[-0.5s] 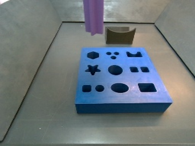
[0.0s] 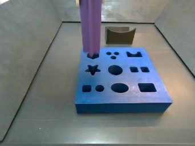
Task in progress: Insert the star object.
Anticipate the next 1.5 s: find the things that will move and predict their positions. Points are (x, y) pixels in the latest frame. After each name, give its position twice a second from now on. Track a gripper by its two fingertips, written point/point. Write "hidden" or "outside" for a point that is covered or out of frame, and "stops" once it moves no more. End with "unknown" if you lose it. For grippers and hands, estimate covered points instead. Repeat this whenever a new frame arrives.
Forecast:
purple star peg: (91, 25) (90, 45) (93, 48) (95, 51)
robot gripper: (78, 5)/(103, 3) (78, 34)/(101, 32) (82, 39)/(103, 36) (85, 44)/(105, 41)

